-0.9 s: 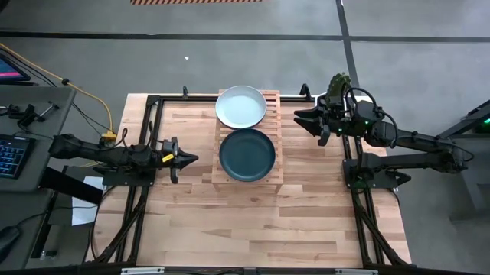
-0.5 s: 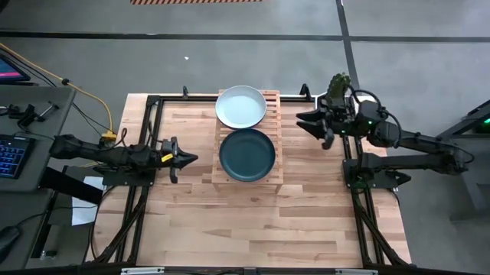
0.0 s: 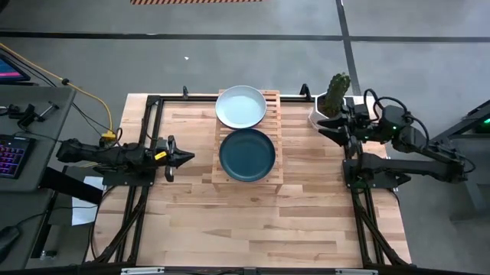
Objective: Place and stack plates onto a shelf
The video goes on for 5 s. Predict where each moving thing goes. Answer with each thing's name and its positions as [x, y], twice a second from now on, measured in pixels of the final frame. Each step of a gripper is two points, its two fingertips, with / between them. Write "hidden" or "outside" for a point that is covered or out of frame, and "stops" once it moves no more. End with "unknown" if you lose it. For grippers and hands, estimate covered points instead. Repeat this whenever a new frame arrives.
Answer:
robot's right gripper: [317, 129]/[316, 123] [312, 137]/[310, 131] [315, 146]/[313, 141] [313, 151]/[313, 151] [310, 161]/[310, 161] stops

